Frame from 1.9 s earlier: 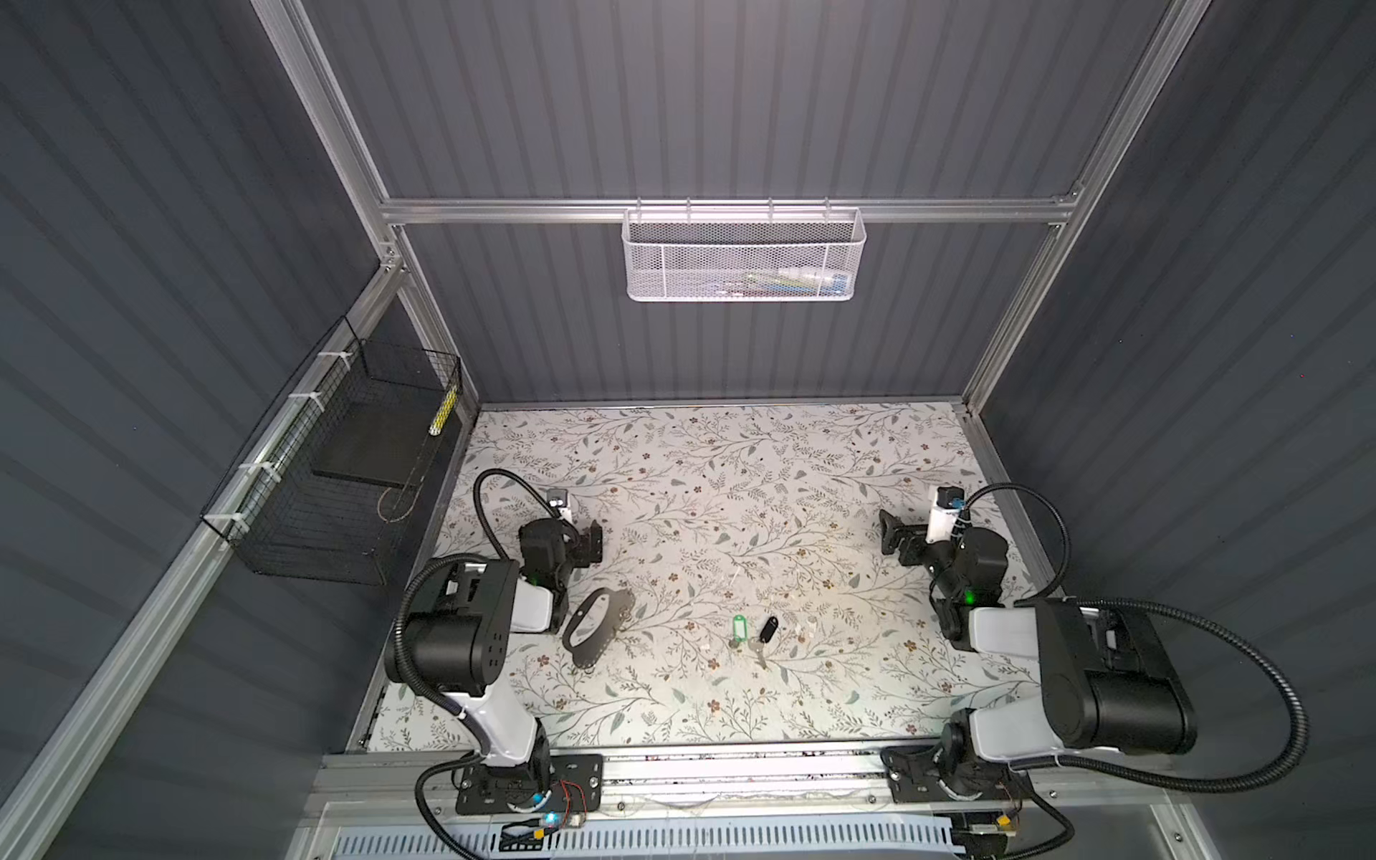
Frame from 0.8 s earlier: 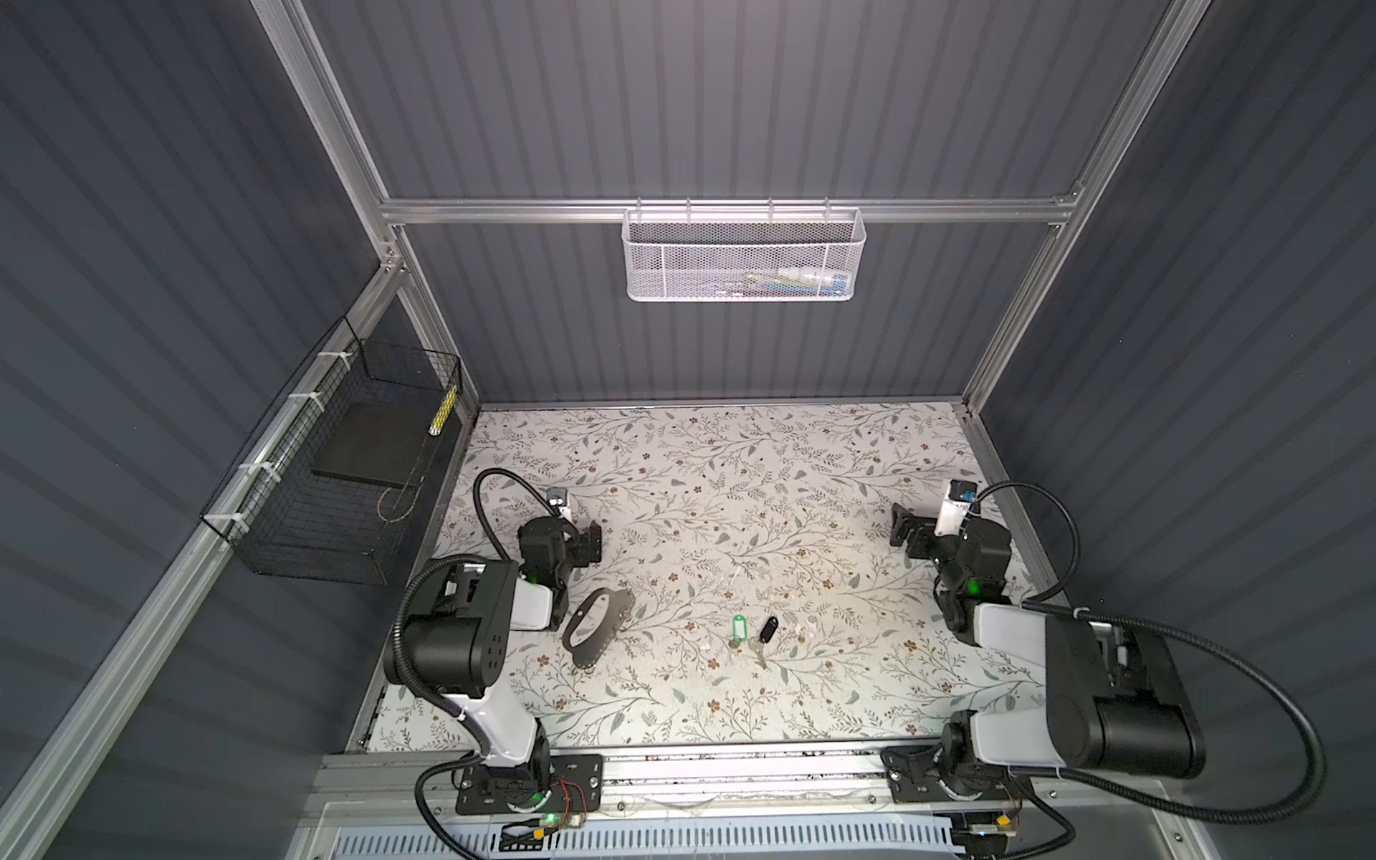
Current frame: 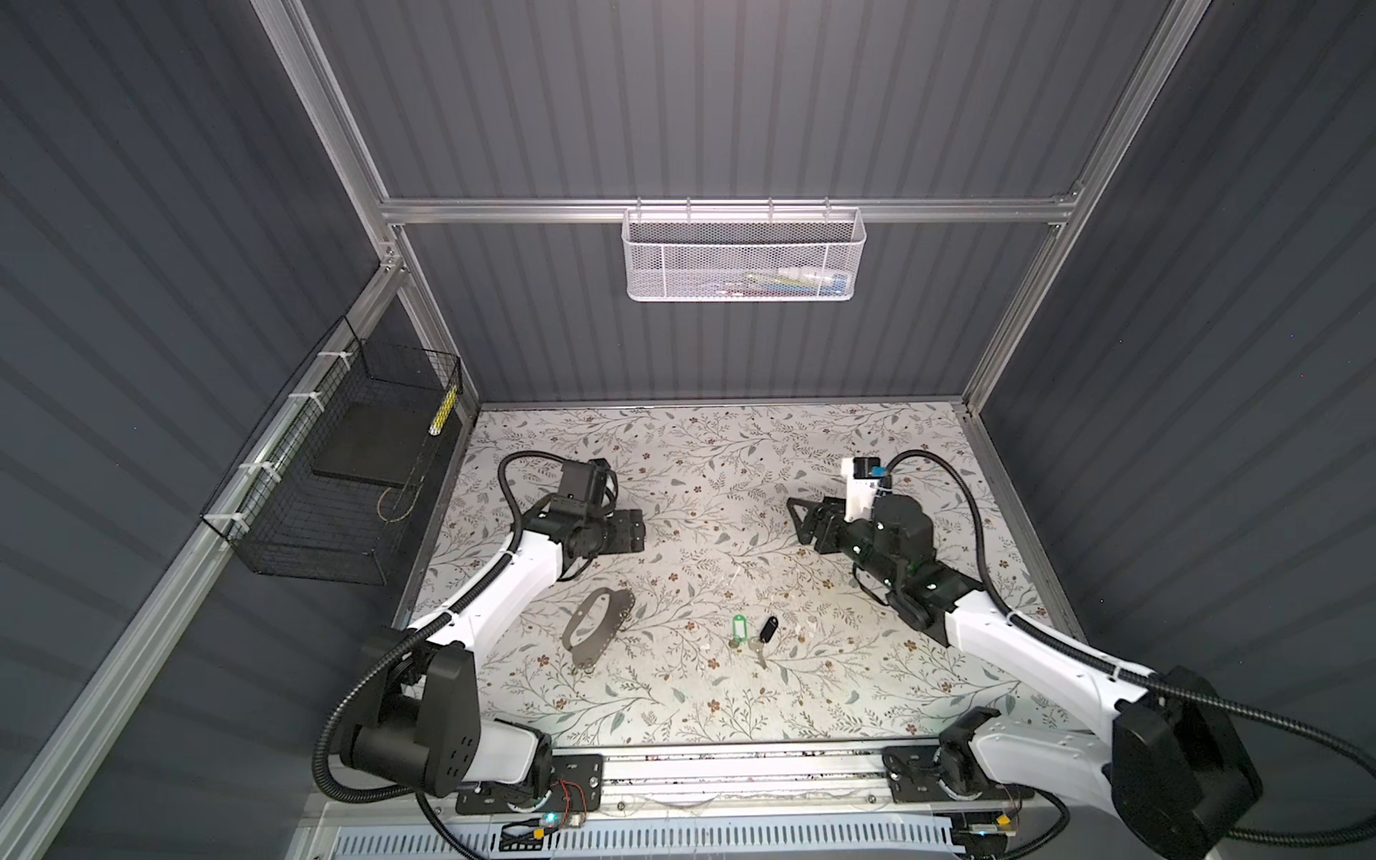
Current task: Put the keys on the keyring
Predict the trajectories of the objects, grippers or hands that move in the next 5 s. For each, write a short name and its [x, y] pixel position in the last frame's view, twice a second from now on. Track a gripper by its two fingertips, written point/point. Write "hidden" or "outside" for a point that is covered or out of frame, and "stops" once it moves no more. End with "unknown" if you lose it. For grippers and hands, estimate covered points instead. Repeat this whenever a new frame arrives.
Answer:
flat metal keyring plate: [598, 626] [598, 626] [598, 626] [598, 626] [598, 626] [598, 626] [600, 623] [616, 614] [640, 602] [664, 589] [669, 587]
robot's left gripper: [600, 534]/[640, 530] [621, 580]/[651, 575] [623, 589]/[644, 585] [626, 590]/[641, 588] [625, 591]/[639, 589] [630, 590]/[636, 590] [632, 588]/[632, 588] [651, 586]/[651, 586] [699, 575]/[699, 575] [710, 584]/[712, 585] [710, 562]/[722, 575]
robot's right gripper: [789, 502]/[822, 500] [743, 520]/[759, 517] [741, 522]/[753, 519] [742, 522]/[752, 520] [743, 522]/[752, 520] [743, 524]/[751, 522] [744, 523]/[751, 521] [748, 520]/[755, 519] [785, 521]/[796, 519] [799, 587]/[811, 580] [782, 610]/[788, 600]

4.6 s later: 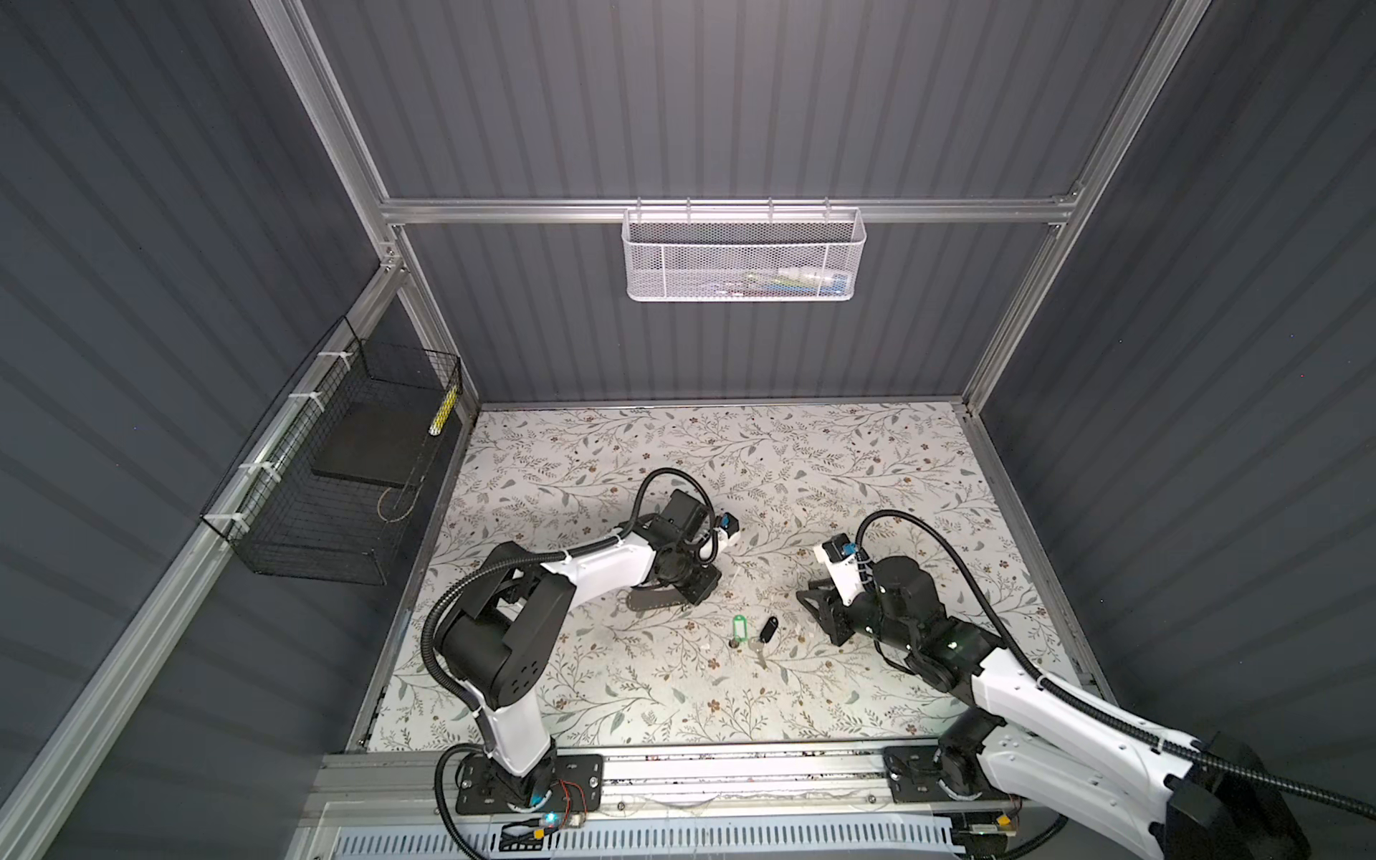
robot's left gripper: [711, 583]/[715, 587] [706, 557]/[719, 569] [665, 540]/[681, 547] [632, 529]/[649, 531] stops
robot's right gripper: [798, 595]/[809, 587] [777, 611]/[783, 601] [759, 613]/[760, 600] [748, 631]/[745, 619] [743, 640]/[740, 631] stops

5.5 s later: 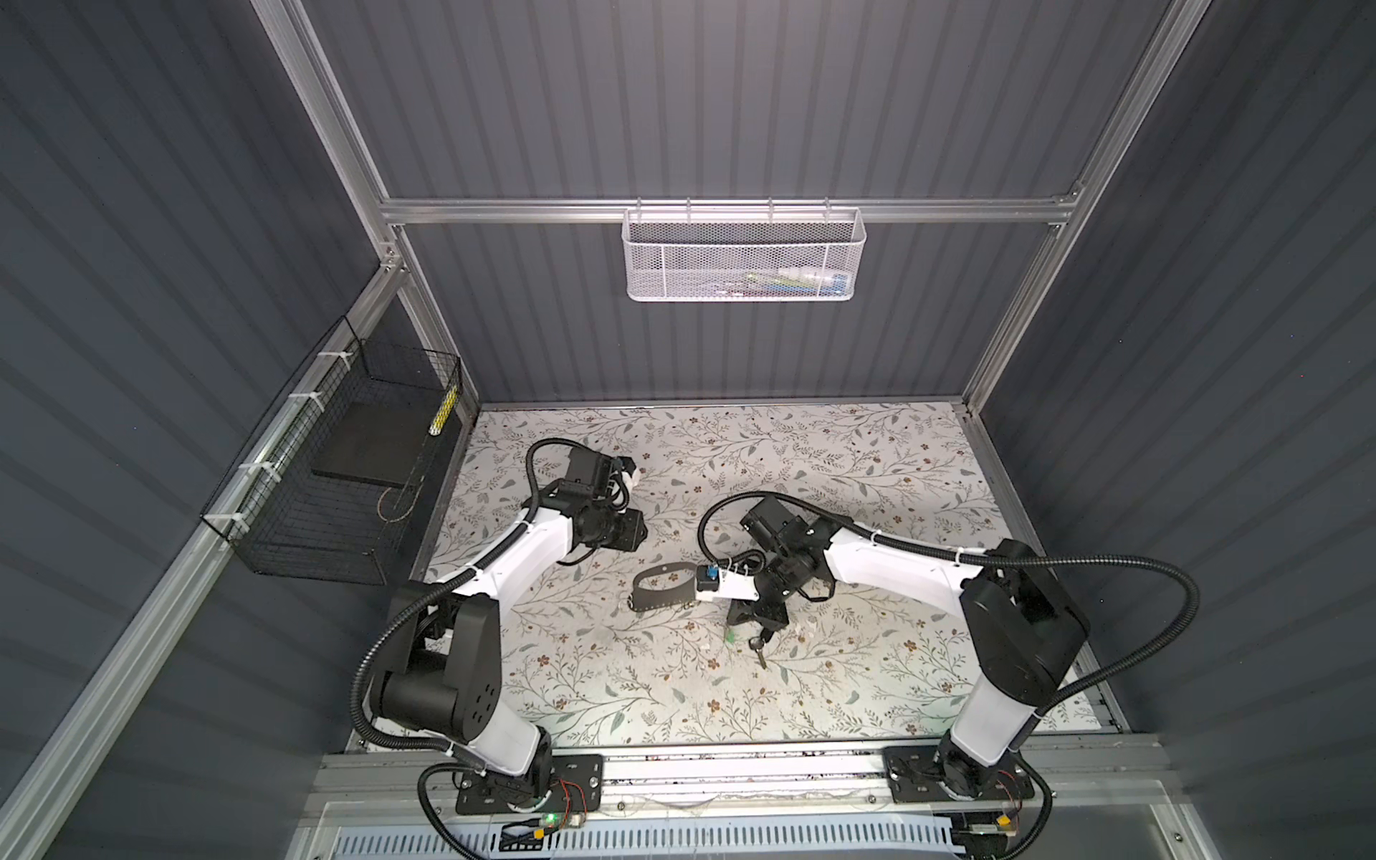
key with green tag: [729, 632] [739, 607] [756, 582] [772, 565] stops
robot's left gripper: [630, 532]/[645, 534] [635, 527]/[650, 529] [674, 545]/[687, 552] [704, 561]/[716, 571] [702, 575]/[713, 584] [703, 577]/[714, 585] [704, 579]/[714, 586] [706, 578]/[717, 585] [706, 579]/[716, 586] [711, 579]/[714, 582] [727, 567]/[727, 567]
robot's right gripper: [731, 623]/[731, 623] [730, 597]/[730, 597] [757, 568]/[757, 568] [768, 554]/[768, 554] [772, 559]/[772, 559] [772, 559]/[772, 559] [777, 566]/[777, 566] [781, 558]/[781, 558] [779, 551]/[788, 547] [783, 544]/[792, 540] [781, 555]/[788, 550]

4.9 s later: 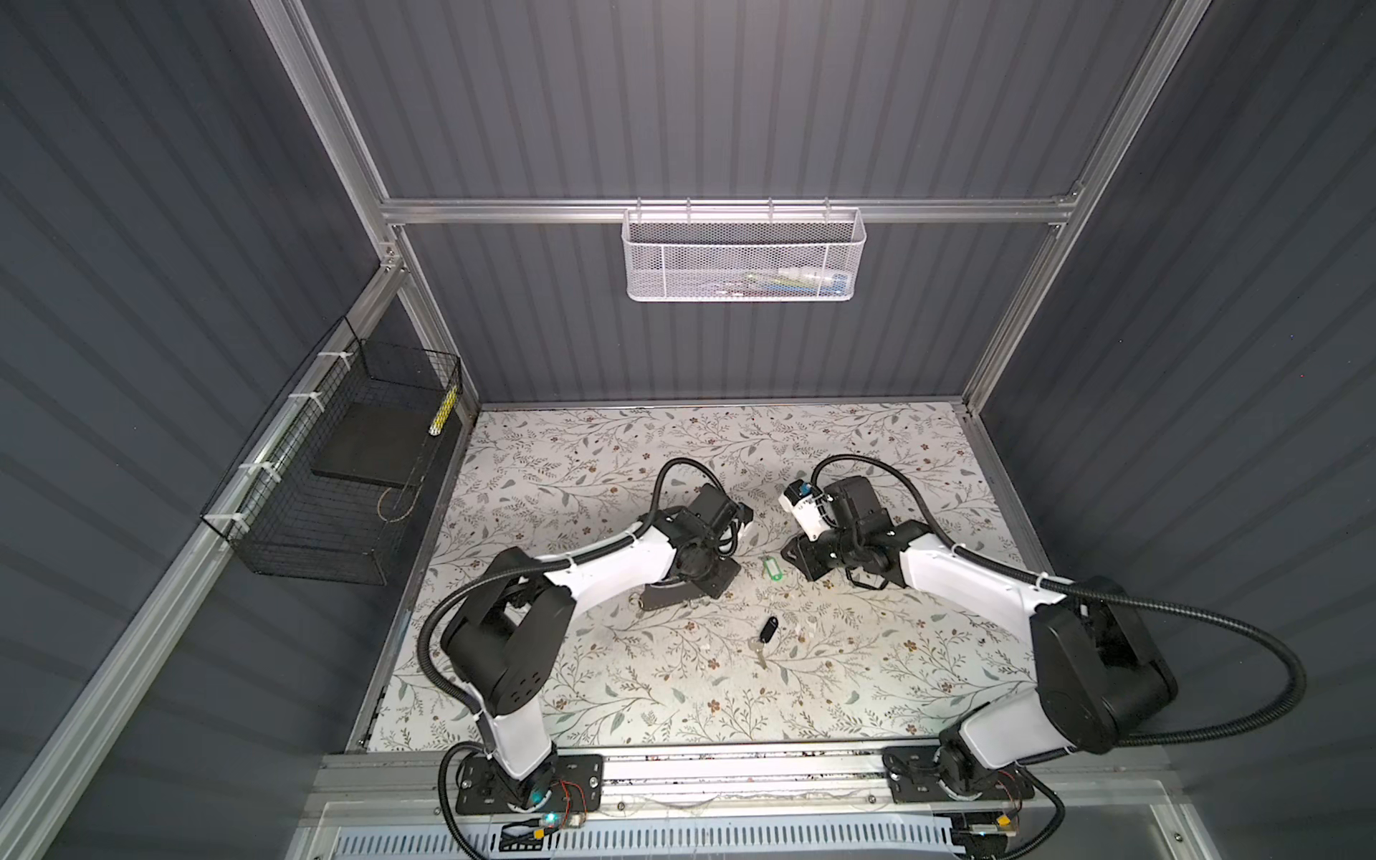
flat metal keyring plate: [679, 585] [714, 594] [750, 606] [746, 610] [746, 614] [762, 619] [761, 621] [763, 615] [804, 583] [826, 576] [844, 576]
robot's left gripper: [721, 575]/[721, 575] [742, 564]/[742, 564] [753, 580]/[753, 580] [757, 585]/[757, 585] [761, 592]/[761, 592] [763, 593]/[763, 593] [750, 574]/[753, 603] [704, 531]/[732, 561] [720, 541]/[749, 549] [757, 542]/[781, 549] [756, 550]/[770, 549]
robot's right gripper: [782, 555]/[790, 551] [777, 581]/[780, 573] [769, 595]/[770, 588] [765, 598]/[766, 590] [766, 599]/[768, 587] [765, 598]/[765, 591] [766, 595]/[767, 595] [776, 591]/[776, 591] [819, 553]/[819, 553] [856, 550]/[856, 550] [854, 552]/[854, 552]

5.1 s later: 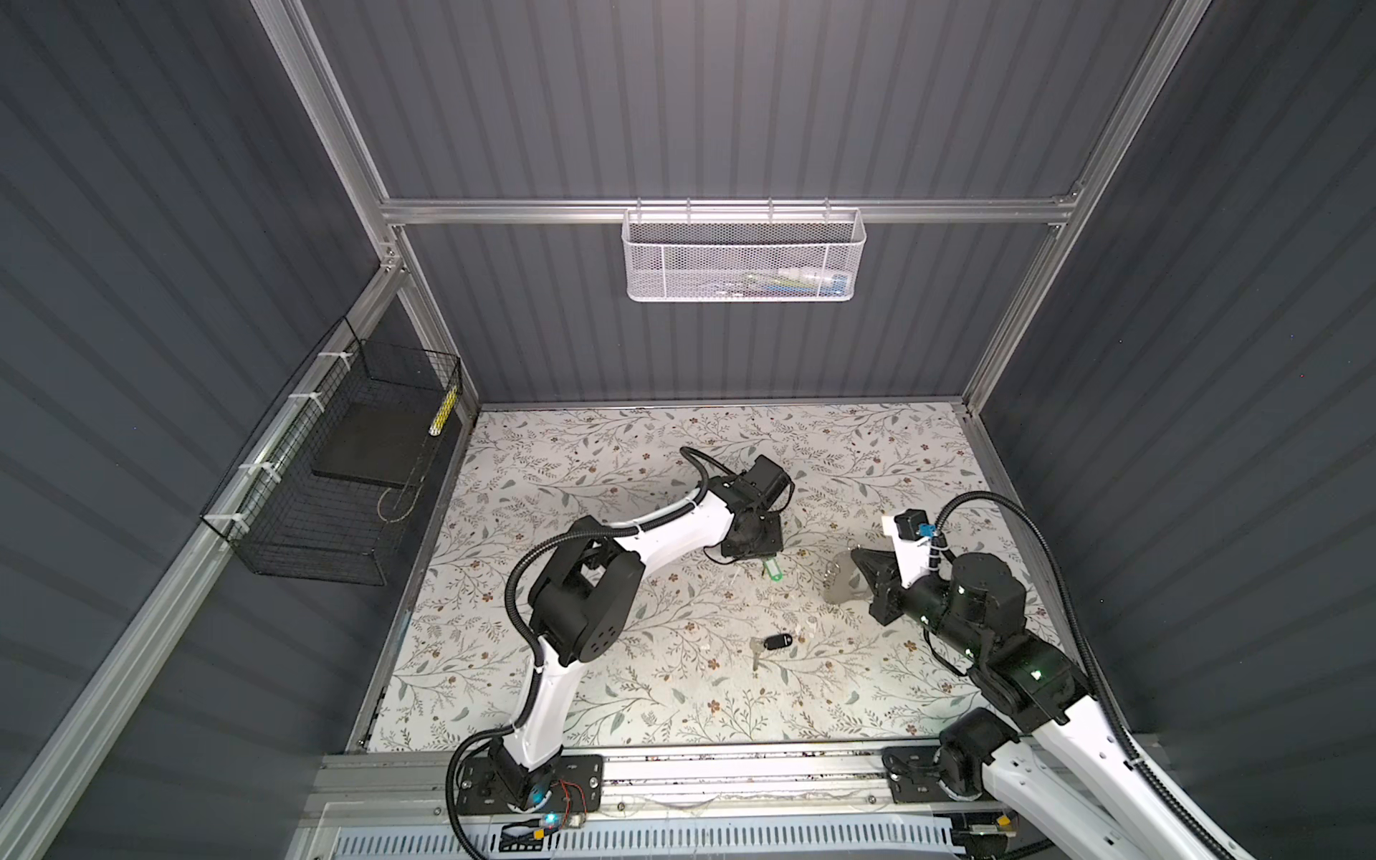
flat metal keyring plate: [847, 576] [833, 572] [823, 574] [823, 574] [829, 576] [840, 580] [836, 582] [815, 584] [814, 591] [799, 610] [791, 614]
key with green tag: [772, 568] [772, 568] [772, 568] [772, 568] [772, 568] [775, 568] [774, 561] [789, 542] [789, 574] [787, 590] [788, 595]
robot's left gripper: [758, 550]/[771, 549] [765, 553]/[776, 551] [767, 553]/[776, 552] [766, 554]/[776, 553] [768, 556]/[772, 556] [772, 555]/[772, 555] [769, 550]/[769, 550] [789, 532]/[789, 532] [784, 568]/[784, 568] [788, 582]/[788, 582] [785, 586]/[785, 586]
robot's right gripper: [854, 552]/[854, 552] [854, 553]/[854, 553] [854, 555]/[854, 555] [854, 554]/[854, 554] [853, 556]/[853, 556] [853, 556]/[853, 556] [847, 560]/[847, 560] [840, 561]/[840, 561] [823, 571]/[823, 570] [809, 585]/[809, 585] [813, 585]/[813, 585]

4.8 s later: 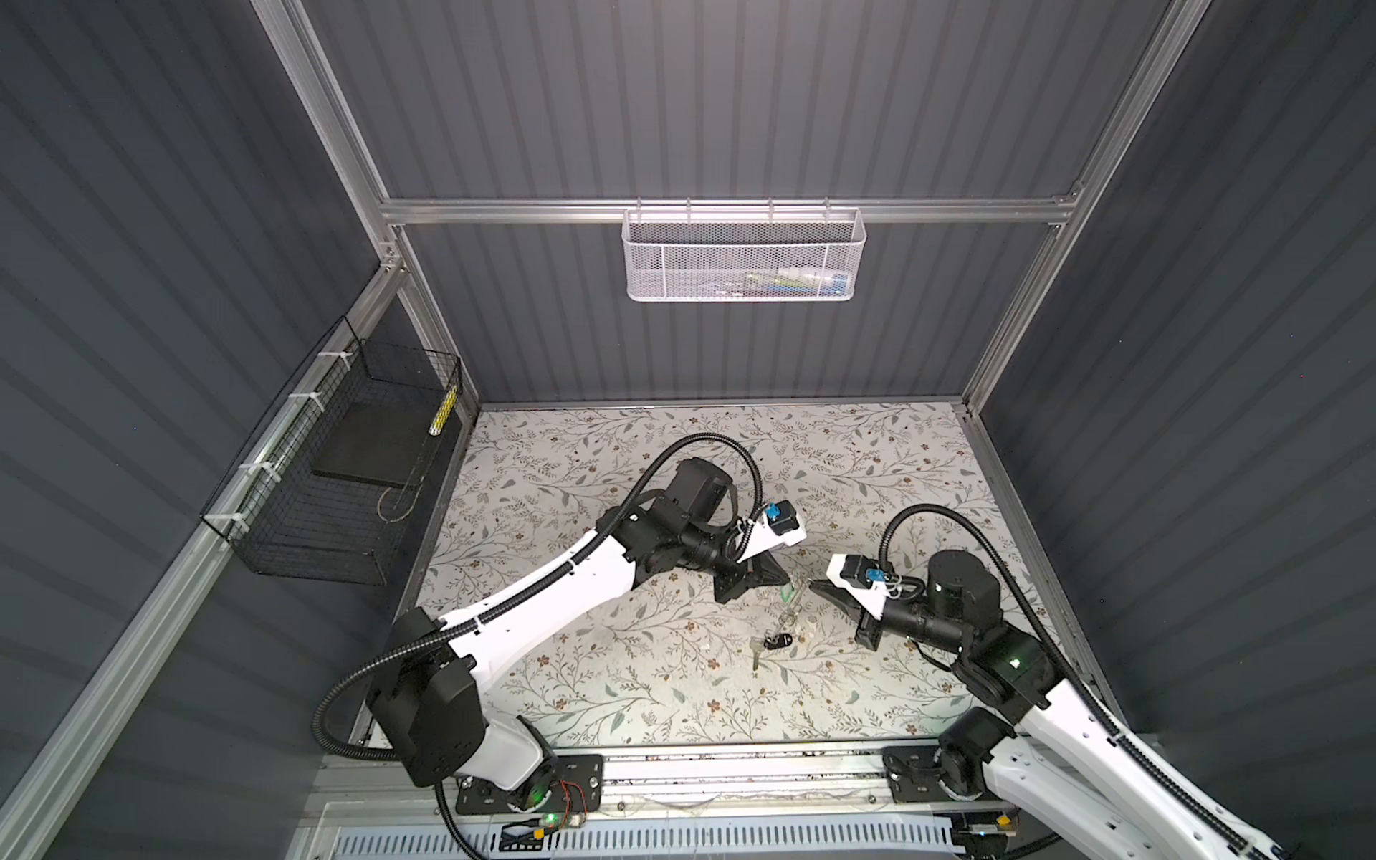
key with green tag: [787, 591] [789, 600] [793, 600] [792, 596] [788, 596] [784, 601] [778, 604] [776, 610] [777, 619] [777, 622] [771, 610]
robot's right gripper: [812, 585]/[812, 585] [811, 585]/[811, 585] [808, 588]/[808, 588] [806, 590]/[806, 590] [805, 590]/[805, 589] [801, 587]/[802, 586] [794, 587]/[794, 587] [788, 597]/[788, 597] [785, 600]/[785, 600] [784, 602]/[784, 602] [791, 596]/[797, 575]

